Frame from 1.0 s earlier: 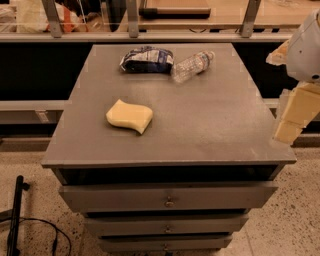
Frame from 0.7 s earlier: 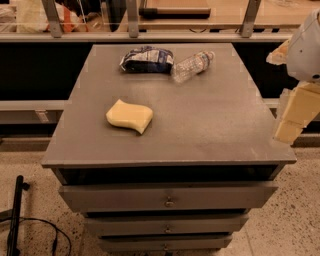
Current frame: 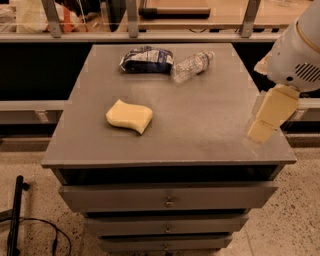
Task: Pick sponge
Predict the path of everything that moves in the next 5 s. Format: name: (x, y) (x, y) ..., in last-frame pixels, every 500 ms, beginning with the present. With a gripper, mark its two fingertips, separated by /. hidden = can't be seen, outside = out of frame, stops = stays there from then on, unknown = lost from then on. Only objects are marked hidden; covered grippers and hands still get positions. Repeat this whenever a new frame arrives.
robot gripper: (251, 143)/(255, 69) (214, 152)/(240, 83) (189, 159)/(222, 88) (172, 160)/(203, 85) (165, 159)/(198, 85) (161, 157)/(197, 88) (154, 152)/(193, 91) (140, 147)/(176, 88) (126, 145)/(158, 88) (120, 143)/(152, 91) (116, 137)/(145, 94)

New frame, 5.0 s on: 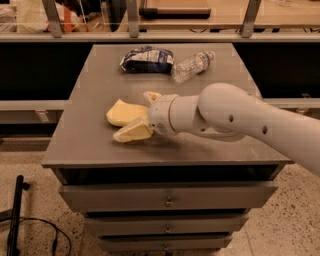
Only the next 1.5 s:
yellow sponge: (130, 116) (128, 112) (127, 108) (126, 105)
robot gripper: (116, 137)/(145, 94) (117, 129)/(140, 94) (118, 120)/(136, 95) (118, 115)/(133, 95)

